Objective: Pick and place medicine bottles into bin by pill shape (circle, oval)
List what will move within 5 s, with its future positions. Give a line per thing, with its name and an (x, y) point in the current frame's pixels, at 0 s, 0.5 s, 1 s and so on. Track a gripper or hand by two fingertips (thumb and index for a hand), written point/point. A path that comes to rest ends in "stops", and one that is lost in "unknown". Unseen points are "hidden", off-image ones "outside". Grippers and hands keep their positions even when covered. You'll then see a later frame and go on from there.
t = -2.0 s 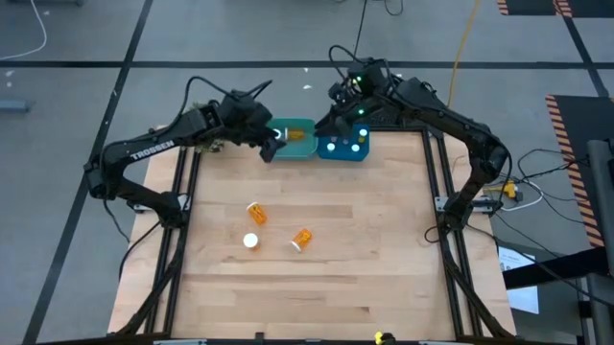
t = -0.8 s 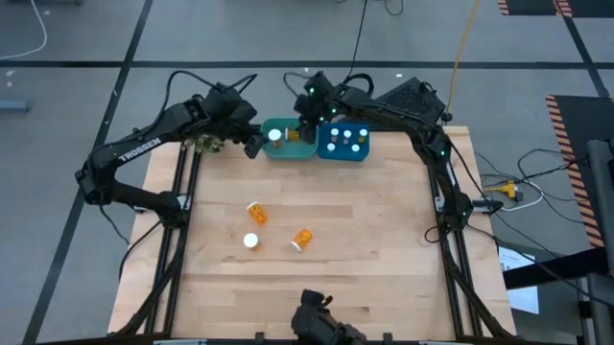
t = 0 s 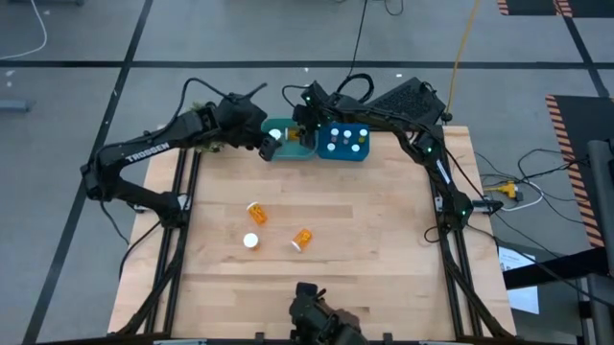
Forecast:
robot's left gripper: (275, 139)/(281, 144) (275, 140)/(282, 145) (275, 133)/(281, 139) (292, 133)/(300, 136) (292, 132)/(306, 136) (284, 128)/(303, 132) (282, 125)/(302, 129) (285, 128)/(306, 129) stops
robot's right gripper: (295, 134)/(297, 125) (294, 138)/(296, 128) (307, 124)/(310, 114) (335, 96)/(341, 85) (337, 98)/(343, 87) (335, 103)/(340, 93) (331, 100)/(336, 90) (336, 104)/(339, 92) (341, 98)/(344, 87) stops

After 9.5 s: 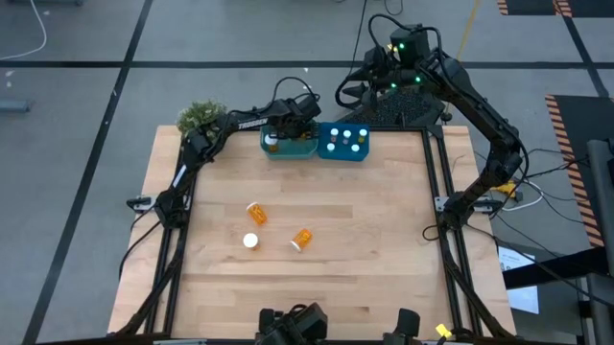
robot's left gripper: (291, 135)/(305, 135) (292, 132)/(306, 132) (301, 129)/(314, 127) (305, 124)/(316, 121) (311, 129)/(317, 127) (299, 125)/(305, 123) (294, 130)/(300, 128) (306, 131)/(316, 125) (311, 135)/(313, 134) (313, 134)/(313, 134) (314, 121)/(314, 121)
robot's right gripper: (343, 91)/(346, 80) (343, 91)/(346, 80) (344, 93)/(347, 82) (347, 99)/(351, 88) (350, 103)/(353, 93) (350, 105)/(354, 95) (347, 106)/(350, 97) (347, 108)/(351, 101) (341, 120)/(346, 114) (350, 114)/(355, 106) (359, 106)/(363, 97)

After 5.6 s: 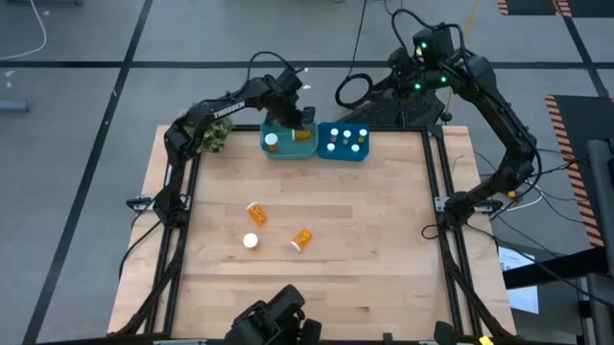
hand on the left: outside outside (265, 327)/(260, 304) (270, 323)/(268, 300) (271, 323)/(270, 301) (270, 325)/(268, 303) (270, 326)/(269, 305) (271, 329)/(269, 309) (269, 333)/(266, 314) (270, 335)/(266, 317) (272, 335)/(266, 319)
robot's left gripper: (301, 128)/(301, 128) (284, 131)/(287, 133) (287, 123)/(290, 135) (296, 123)/(297, 135) (293, 126)/(294, 138) (292, 129)/(293, 141) (292, 131)/(293, 143) (292, 133)/(293, 143) (291, 136)/(292, 143) (291, 133)/(292, 139) (292, 134)/(300, 148)
robot's right gripper: (366, 98)/(370, 90) (361, 94)/(366, 89) (351, 87)/(357, 84) (347, 91)/(353, 88) (342, 95)/(348, 92) (342, 95)/(348, 92) (342, 95)/(348, 92) (342, 95)/(348, 92) (342, 96)/(348, 92) (338, 108)/(343, 104) (333, 116)/(339, 112)

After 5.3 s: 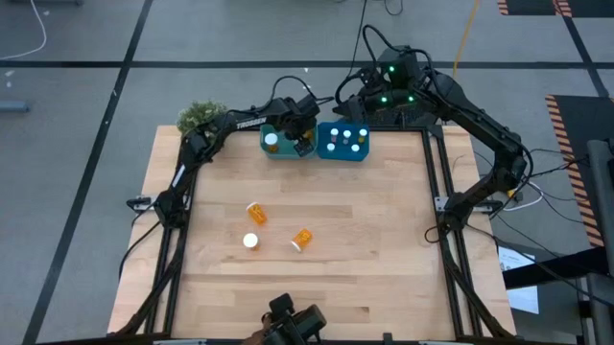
robot's left gripper: (295, 134)/(302, 146) (299, 133)/(306, 145) (296, 133)/(304, 145) (296, 134)/(303, 144) (295, 135)/(301, 144) (291, 127)/(297, 136) (290, 123)/(297, 132) (294, 129)/(299, 139) (299, 136)/(303, 147) stops
robot's right gripper: (334, 110)/(339, 106) (334, 109)/(339, 106) (334, 110)/(339, 106) (334, 110)/(339, 106) (334, 110)/(339, 106) (332, 114)/(338, 110) (325, 126)/(330, 122) (319, 119)/(325, 122) (317, 128)/(323, 138) (303, 131)/(308, 141) (302, 133)/(306, 140)

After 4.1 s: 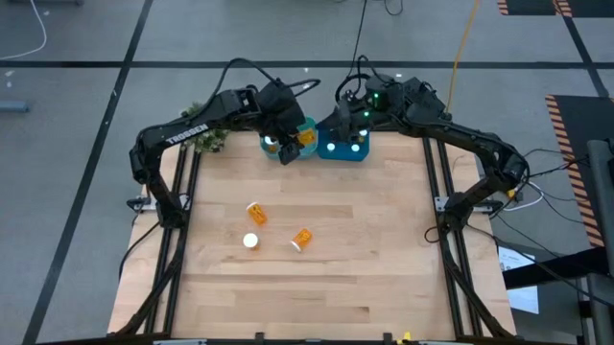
orange pill bottle with white cap: (304, 138) (304, 137) (304, 136) (303, 135) (310, 111) (313, 90) (314, 83) (314, 81) (313, 81) (312, 81) (307, 71)
robot's left gripper: (299, 135)/(303, 147) (300, 136)/(303, 148) (299, 134)/(302, 146) (297, 129)/(301, 145) (285, 92)/(297, 106) (279, 82)/(285, 77) (298, 89)/(307, 82) (300, 82)/(308, 77) (306, 83)/(312, 78) (305, 81)/(309, 78) (301, 78)/(304, 75)
robot's right gripper: (316, 127)/(321, 137) (302, 131)/(306, 141) (302, 133)/(306, 140) (304, 128)/(306, 134) (315, 105)/(314, 110) (321, 83)/(316, 85) (320, 80)/(315, 82) stops

